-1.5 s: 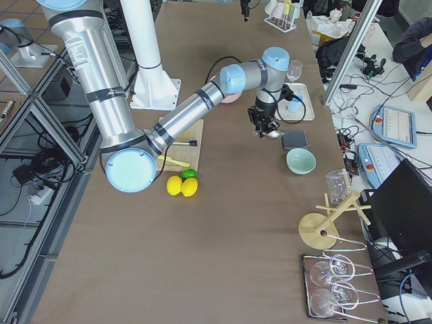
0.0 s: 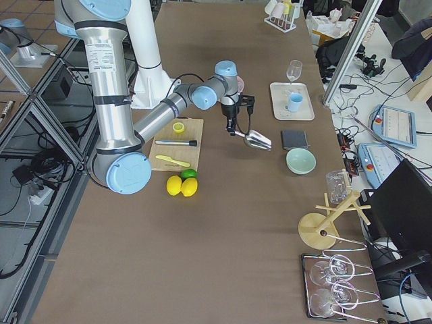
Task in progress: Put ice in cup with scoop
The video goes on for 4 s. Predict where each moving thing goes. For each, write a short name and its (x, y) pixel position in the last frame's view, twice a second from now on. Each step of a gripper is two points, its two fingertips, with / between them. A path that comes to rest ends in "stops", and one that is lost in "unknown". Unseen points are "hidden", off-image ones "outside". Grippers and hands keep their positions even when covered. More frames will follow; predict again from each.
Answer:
metal ice scoop: (256, 140) (252, 138) (249, 135) (246, 136) stops
robot's right gripper: (235, 132)/(234, 135) (228, 132)/(228, 134) (227, 132)/(226, 134) (225, 131)/(225, 134) (224, 126)/(223, 134) (224, 118)/(223, 130) (228, 132)/(228, 147) (231, 175)/(233, 194) (222, 216)/(224, 240)

